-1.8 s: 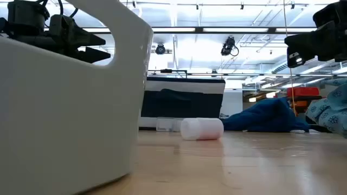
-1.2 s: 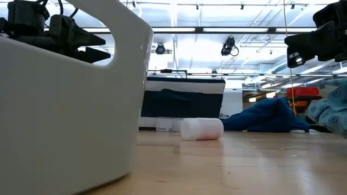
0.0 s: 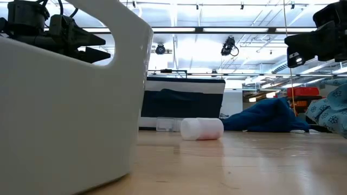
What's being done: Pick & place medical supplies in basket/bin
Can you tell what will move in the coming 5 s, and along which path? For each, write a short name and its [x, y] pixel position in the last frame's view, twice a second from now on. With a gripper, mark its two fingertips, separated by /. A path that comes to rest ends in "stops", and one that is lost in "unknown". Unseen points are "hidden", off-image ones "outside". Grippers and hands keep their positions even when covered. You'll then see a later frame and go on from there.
robot's left gripper: [110, 63]/[105, 51] [111, 68]/[105, 56] [111, 70]/[106, 59] [112, 65]/[107, 51] [113, 64]/[110, 53] [113, 62]/[110, 50] [111, 68]/[102, 58] [111, 71]/[105, 65] [112, 74]/[108, 66] stops
robot's right gripper: [287, 40]/[286, 40] [287, 40]/[286, 40] [287, 40]/[286, 40] [287, 40]/[286, 41] [287, 40]/[286, 40] [287, 40]/[286, 40] [286, 37]/[286, 38] outside [269, 50]/[269, 50] [266, 64]/[266, 64] [259, 55]/[256, 67]

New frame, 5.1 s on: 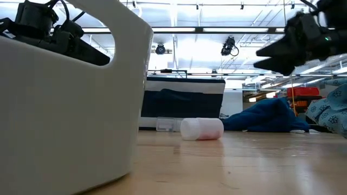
dark blue cloth: [267, 117] [267, 117] [267, 117] [267, 117] [267, 117] [267, 117] [267, 117] [266, 118] [267, 118] [268, 118] [264, 109]
robot's left gripper: [112, 71]/[110, 66] [111, 73]/[102, 64] [112, 73]/[105, 66] [113, 72]/[105, 65] [113, 72]/[104, 65] stops
robot's right gripper: [254, 53]/[252, 64] [218, 66]/[217, 68] [220, 77]/[218, 76] [262, 92]/[258, 84] [281, 96]/[274, 86] [280, 104]/[273, 93] [273, 116]/[267, 104] [277, 135]/[272, 122] [274, 133]/[274, 131] [274, 127]/[274, 126] [262, 91]/[262, 90]

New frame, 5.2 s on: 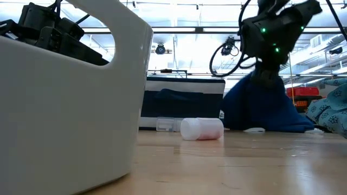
dark blue cloth: [263, 105] [255, 94] [240, 77] [228, 61] [211, 63] [179, 50] [146, 38] [153, 74] hidden hidden hidden
navy and white striped basket: [178, 104] [178, 104] [178, 104] [178, 104] [176, 104] [166, 102] [156, 101] [156, 101] [156, 101] [162, 102] [168, 102]
clear bottle with colorful pills: [172, 125] [172, 125] [172, 125] [172, 125] [170, 125] [161, 127] [151, 129] [157, 138] [162, 142] [172, 142] [176, 142]
robot's right gripper: [261, 76]/[261, 75] [254, 59]/[254, 58] [239, 34]/[240, 33] [234, 21]/[235, 20] [205, 22]/[205, 22] outside outside [161, 59]/[162, 59] [170, 90]/[173, 90] [192, 101]/[194, 100] [204, 88]/[206, 86]

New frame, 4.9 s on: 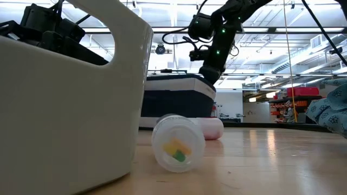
teal snowflake-patterned cloth: [335, 111] [335, 111] [335, 111] [335, 111] [335, 111] [335, 111] [335, 111] [336, 113] [328, 118] [296, 119] [291, 119]
clear bottle with colorful pills: [177, 142] [169, 142] stops
robot's right gripper: [204, 91]/[206, 89] [196, 79]/[197, 77] [191, 73]/[191, 73] [196, 78]/[198, 72] [210, 71]/[210, 65] [253, 61]/[246, 63] outside outside outside [280, 118]/[280, 118] [285, 79]/[283, 80]

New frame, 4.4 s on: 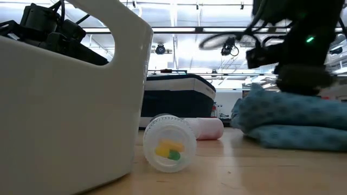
teal snowflake-patterned cloth: [297, 119] [292, 119] [286, 118] [282, 118] [280, 119] [283, 120] [290, 120] [277, 115] [223, 91] [194, 53] [178, 37]
clear bottle with colorful pills: [169, 142] [169, 142] [169, 142] [169, 142] [169, 142] [169, 142] [169, 142] [167, 142] [158, 139] stops
white bottle with pink contents: [202, 129] [197, 129] [192, 129] [188, 128] [190, 128] [192, 128] [192, 128] [205, 131] [268, 142] hidden hidden
robot's right gripper: [283, 124]/[283, 124] [277, 82]/[277, 82] [296, 84]/[286, 85] [270, 93]/[265, 92] [248, 91]/[244, 97] [251, 129]/[242, 131] [255, 148]/[249, 148] [246, 123]/[245, 123] [220, 62]/[220, 62] [202, 14]/[203, 15] outside

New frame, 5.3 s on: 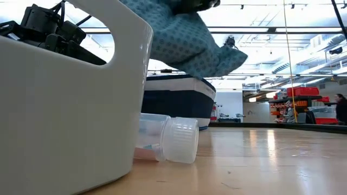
teal snowflake-patterned cloth: [173, 35] [173, 54] [173, 74] [175, 83] [176, 87] [176, 86] [176, 85] [176, 80] [176, 80] [176, 81] [176, 85]
robot's right gripper: [174, 12]/[176, 12] [171, 20]/[173, 21] [176, 68]/[178, 68] [180, 109]/[181, 109] [176, 97]/[179, 99] [174, 76]/[178, 78] [174, 67]/[174, 67] [169, 55]/[172, 55] [172, 60]/[178, 62] [165, 39]/[170, 41] [154, 64]/[154, 64]

